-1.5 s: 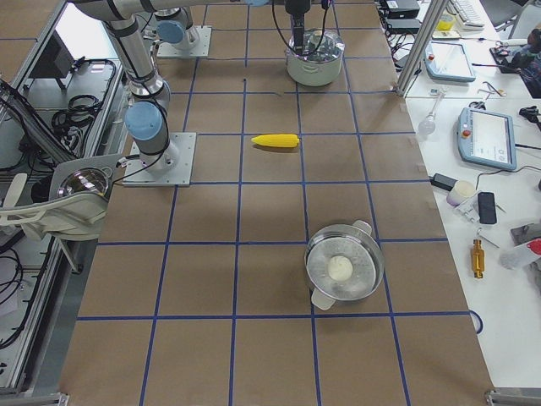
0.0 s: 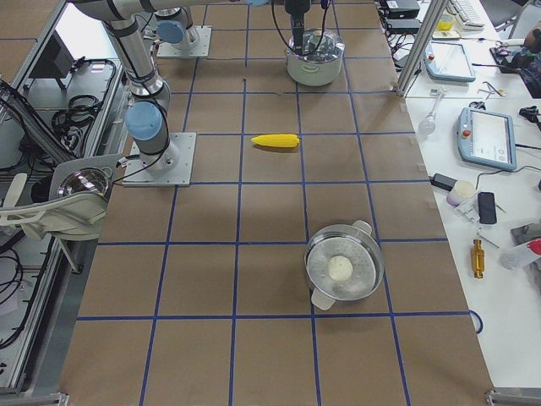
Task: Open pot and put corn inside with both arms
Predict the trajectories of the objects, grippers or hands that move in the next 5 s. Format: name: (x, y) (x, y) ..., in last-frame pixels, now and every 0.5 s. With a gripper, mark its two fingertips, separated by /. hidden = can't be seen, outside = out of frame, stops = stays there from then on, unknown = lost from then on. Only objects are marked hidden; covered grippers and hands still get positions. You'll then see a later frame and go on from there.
glass pot lid: (316, 43) (316, 43) (316, 43) (316, 43) (316, 43) (316, 43) (316, 43) (316, 43) (316, 43) (316, 36) (315, 24)
robot's left gripper: outside outside outside (312, 17)/(317, 27) (318, 29)/(324, 39) (320, 34)/(324, 43) (318, 33)/(321, 42) (317, 36)/(320, 44) (318, 36)/(320, 42) (317, 27)/(319, 32) (320, 4)/(321, 10)

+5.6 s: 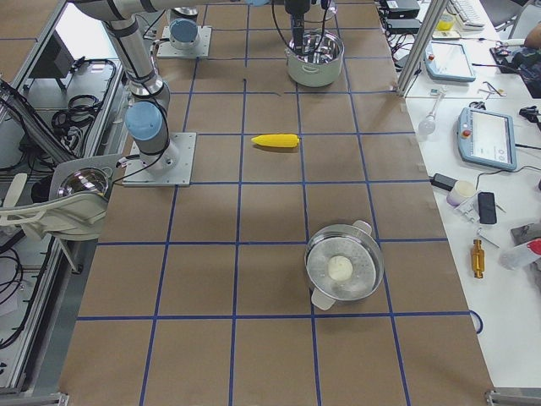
yellow corn cob: (276, 140) (276, 140) (276, 140) (276, 140) (276, 140) (276, 140) (276, 140) (276, 140) (276, 140) (279, 136) (289, 122)
glass pot lid: (313, 10) (309, 16) (306, 21) (302, 27) (302, 27) (302, 27) (302, 27) (302, 27) (302, 27) (302, 27) hidden
robot's left gripper: (313, 2)/(313, 7) (306, 17)/(305, 22) (305, 19)/(304, 25) (310, 2)/(309, 11) outside outside outside stops
robot's right gripper: (299, 37)/(299, 54) (299, 37)/(299, 54) (298, 39)/(298, 56) (298, 40)/(298, 57) (299, 43)/(298, 60) (299, 63)/(299, 79) (297, 107)/(296, 124) (287, 131)/(286, 147) (280, 135)/(278, 150) (278, 141)/(277, 149) (285, 137)/(285, 144)

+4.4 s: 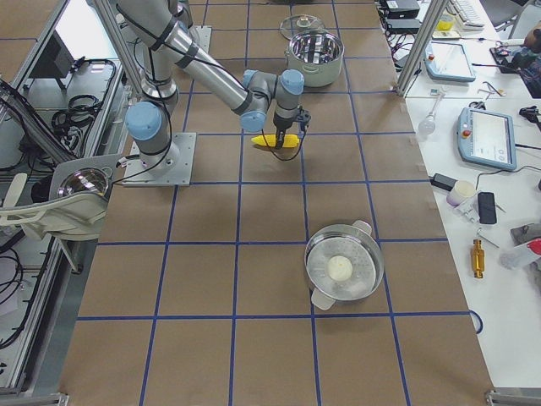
yellow corn cob: (276, 140) (286, 126) (296, 111) (306, 97) (311, 72) (314, 51) (316, 49) (318, 47) (318, 49) (317, 54) (316, 56)
robot's right gripper: (278, 139)/(277, 150) (282, 139)/(281, 147) (295, 123)/(295, 131) (308, 100)/(307, 107) (316, 71)/(315, 77) (315, 51)/(315, 57) (322, 44)/(321, 49) (320, 47)/(320, 53) (317, 48)/(316, 57) (311, 31)/(311, 45) (308, 29)/(309, 43)

